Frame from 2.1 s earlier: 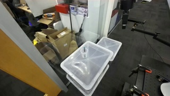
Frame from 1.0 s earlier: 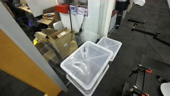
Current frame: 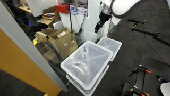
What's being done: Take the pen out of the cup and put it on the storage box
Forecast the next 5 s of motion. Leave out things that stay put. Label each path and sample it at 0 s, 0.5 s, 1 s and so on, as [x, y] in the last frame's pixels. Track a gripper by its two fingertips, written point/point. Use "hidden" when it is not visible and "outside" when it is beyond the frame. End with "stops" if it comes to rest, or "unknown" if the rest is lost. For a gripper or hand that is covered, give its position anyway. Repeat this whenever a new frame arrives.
gripper: [101, 27]/[96, 32] [95, 30]/[89, 34] [90, 34]/[84, 37] [90, 34]/[84, 38] [92, 34]/[85, 36] [89, 37]/[82, 39] [88, 41]/[81, 43] [88, 42]/[82, 44] [88, 45]/[82, 46] [87, 46]/[82, 47] [87, 47]/[82, 48]

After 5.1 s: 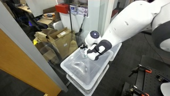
teal marker pen: [84, 52] [84, 52] [84, 52] [84, 52] [84, 52] [84, 52] [84, 52] hidden hidden [83, 49] [83, 47]
gripper: [87, 47]/[82, 48] [87, 48]/[83, 49] [87, 48]/[83, 49] [86, 49]/[83, 49] [86, 49]/[82, 50] [86, 50]/[82, 51] [84, 50]/[83, 51] [84, 50]/[82, 51] [83, 48]/[82, 49] [83, 46]/[82, 46] [84, 43]/[82, 44]

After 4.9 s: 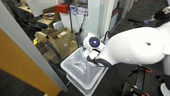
teal marker pen: [84, 47] [80, 46] [76, 46] [76, 47] [77, 50] [77, 52] [79, 55] [79, 58] [79, 60] [79, 64] [79, 68]
gripper: [84, 44]/[82, 44] [83, 42]/[81, 42] [77, 42]/[75, 43] [75, 44]/[74, 45] [77, 47]/[76, 47] [78, 48]/[77, 49] [80, 51]/[79, 51] [80, 54]/[79, 55] [80, 57]/[79, 58] [79, 58]/[78, 59] [80, 58]/[76, 59]

